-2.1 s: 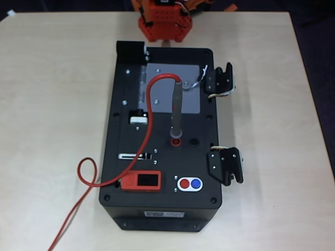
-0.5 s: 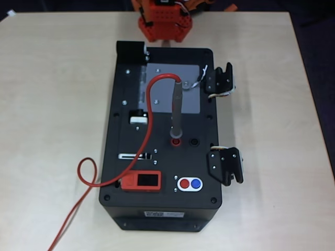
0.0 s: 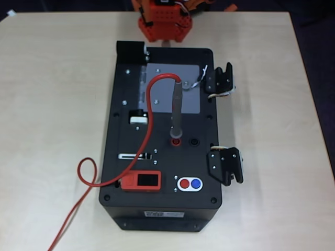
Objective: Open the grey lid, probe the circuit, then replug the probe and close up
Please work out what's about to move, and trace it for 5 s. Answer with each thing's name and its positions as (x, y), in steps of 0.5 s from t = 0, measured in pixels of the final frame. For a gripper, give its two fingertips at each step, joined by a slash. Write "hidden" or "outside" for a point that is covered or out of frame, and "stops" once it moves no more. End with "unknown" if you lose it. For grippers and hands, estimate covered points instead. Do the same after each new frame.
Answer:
red robot gripper: outside outside outside outside outside outside (191, 60)/(199, 53) (190, 74)/(200, 61) (192, 85)/(200, 72) (197, 87)/(202, 76) (192, 78)/(197, 70)

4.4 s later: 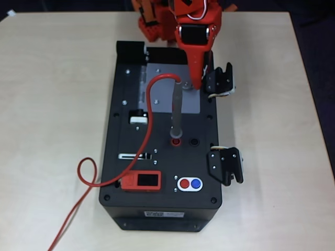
grey hinged lid: (172, 88) (170, 85) (169, 82) (166, 79) (154, 73) (135, 70) (119, 71) stops
red robot gripper: (197, 88)/(203, 77) (193, 80)/(198, 71) (189, 72)/(194, 65) (180, 63)/(185, 59) (148, 57)/(155, 53) (116, 57)/(125, 53) (91, 60)/(99, 58) (34, 80)/(64, 74) (62, 79)/(87, 73) (91, 93)/(120, 87) (121, 106)/(152, 102)

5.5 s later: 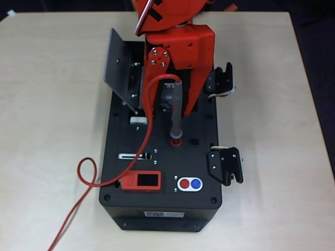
grey test probe: (177, 111) (178, 111) (179, 111) (180, 111) (176, 103) (173, 86) (171, 68) (170, 50) (169, 37) (166, 35) (164, 39)
red probe cable: (112, 181) (112, 180) (113, 180) (113, 179) (111, 171) (113, 161) (113, 151) (112, 142) (111, 135) stops
red robot gripper: (151, 120)/(185, 117) (159, 126)/(184, 124) (166, 132)/(183, 131) (174, 139)/(182, 138) (171, 131)/(180, 130) (167, 118)/(177, 117) (165, 98)/(175, 97) (163, 80)/(173, 79) (162, 68)/(171, 67) (159, 67)/(168, 66) (158, 71)/(167, 70)

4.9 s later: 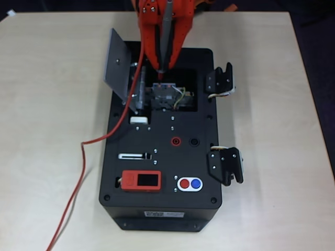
grey test probe: (165, 39) (163, 40) (161, 41) (162, 42) (163, 44) (162, 49) (156, 48) (153, 51) (154, 56) (160, 54) (161, 50)
red probe cable: (111, 133) (111, 134) (111, 134) (111, 134) (114, 139) (114, 141) (112, 139) (110, 139) (109, 141) (111, 141) (112, 138)
red robot gripper: (158, 71)/(167, 70) (156, 71)/(165, 70) (154, 71)/(163, 70) (155, 71)/(164, 70) (155, 74)/(165, 73) (155, 78)/(164, 78) (151, 78)/(160, 78) (149, 81)/(158, 81) (150, 85)/(159, 84) (153, 84)/(162, 84) (154, 83)/(162, 82)

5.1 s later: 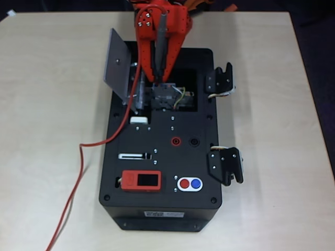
grey test probe: (161, 49) (161, 40) (165, 38) (183, 54) (195, 80) (203, 93) (204, 106) (203, 102) (203, 98) (202, 95) (201, 98)
red probe cable: (113, 138) (110, 131) (109, 126) (124, 141) (133, 153) (136, 159) (138, 166) (137, 166) (136, 163) (135, 161) (134, 164)
red robot gripper: (154, 82)/(162, 82) (155, 76)/(164, 75) (159, 77)/(169, 77) (176, 98)/(186, 97) (187, 124)/(197, 123) (196, 135)/(207, 133) (197, 140)/(206, 138) (196, 138)/(206, 136) stops

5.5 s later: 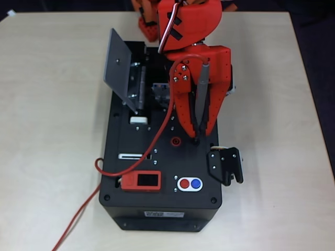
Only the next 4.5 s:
grey test probe: (200, 101) (200, 104) (200, 105) (196, 102) (196, 101) (197, 99) (196, 102) (196, 106) (200, 114) (204, 113)
red robot gripper: (195, 138)/(204, 136) (194, 140)/(204, 138) (195, 141)/(204, 139) (193, 138)/(202, 136) (191, 136)/(201, 135) (191, 136)/(201, 134) (190, 138)/(200, 136) (191, 141)/(201, 140) (194, 148)/(204, 146) (194, 150)/(209, 148)

